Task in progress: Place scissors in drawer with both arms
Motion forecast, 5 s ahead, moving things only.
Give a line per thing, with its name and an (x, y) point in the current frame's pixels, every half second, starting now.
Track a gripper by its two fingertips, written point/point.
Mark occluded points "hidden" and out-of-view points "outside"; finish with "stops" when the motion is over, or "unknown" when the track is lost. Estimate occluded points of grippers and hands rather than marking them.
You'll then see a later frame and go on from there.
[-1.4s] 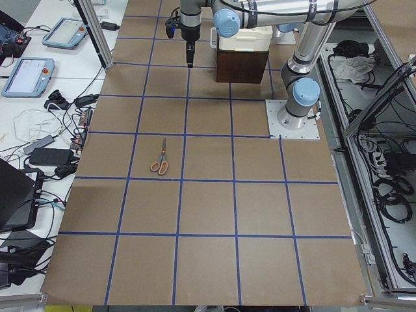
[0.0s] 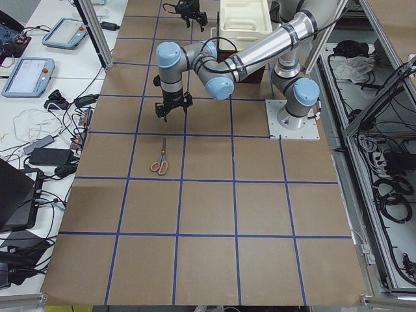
orange-handled scissors: (161, 160) (161, 160) (161, 160) (161, 160) (161, 160) (161, 160) (160, 153) (160, 143) (163, 130) (167, 119) (168, 118)
robot's left gripper: (167, 121)/(185, 113) (160, 138)/(180, 135) (156, 149)/(175, 149) (153, 154)/(171, 156) (152, 155)/(169, 157) (153, 156)/(169, 158) (158, 157)/(164, 158) (157, 147)/(163, 148) (164, 125)/(171, 125) (167, 115)/(173, 116) (167, 115)/(174, 115)
robot's right gripper: (202, 33)/(189, 29) (205, 35)/(190, 35) (209, 37)/(194, 39) (211, 37)/(197, 40) (212, 37)/(198, 41) (213, 37)/(198, 41) (213, 38)/(199, 42) (213, 40)/(199, 44) stops

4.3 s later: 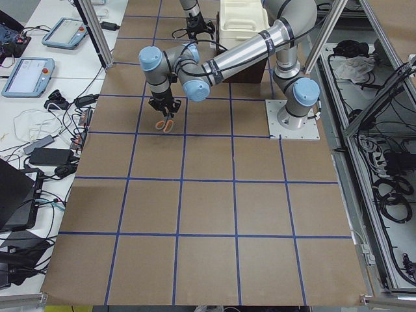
orange-handled scissors: (167, 119) (168, 118) (168, 118) (168, 118) (168, 118) (168, 118) (168, 118) (168, 118) (168, 118) (168, 117) (168, 106)
wooden drawer with white handle: (231, 44) (230, 44) (227, 43) (223, 43) (219, 43) (215, 43) (211, 43) (206, 43) (202, 43) stops
robot's right gripper: (212, 41)/(199, 45) (211, 41)/(197, 44) (209, 42)/(195, 45) (204, 45)/(189, 47) (198, 44)/(184, 46) (194, 45)/(180, 46) (191, 46)/(177, 47) (187, 45)/(172, 45) (182, 44)/(168, 45) (181, 44)/(166, 44) (182, 37)/(167, 36)

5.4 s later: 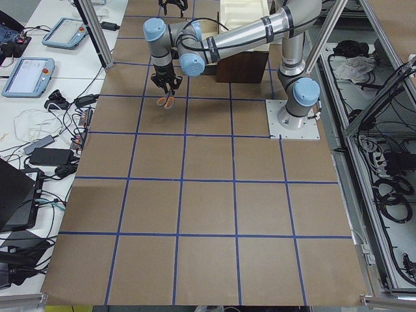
orange-handled scissors: (168, 96) (176, 76) (185, 56) (190, 50) (194, 48) (198, 47) stops
robot's left gripper: (168, 94)/(174, 94) (173, 71)/(179, 71) (184, 53)/(190, 53) (192, 45)/(198, 45) (197, 41)/(202, 42) (200, 43)/(205, 43) (200, 45)/(205, 45) (197, 41)/(205, 41) (187, 35)/(196, 34) (180, 40)/(189, 30) (182, 56)/(185, 42)
robot's right gripper: (181, 19)/(166, 16) outside outside outside outside outside outside outside outside outside outside

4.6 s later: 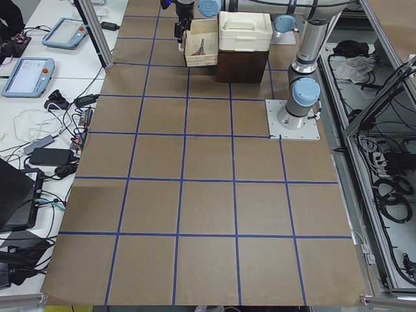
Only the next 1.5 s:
robot's left gripper: (180, 43)/(188, 32) (183, 58)/(186, 45) (187, 61)/(188, 48) (189, 60)/(190, 47)

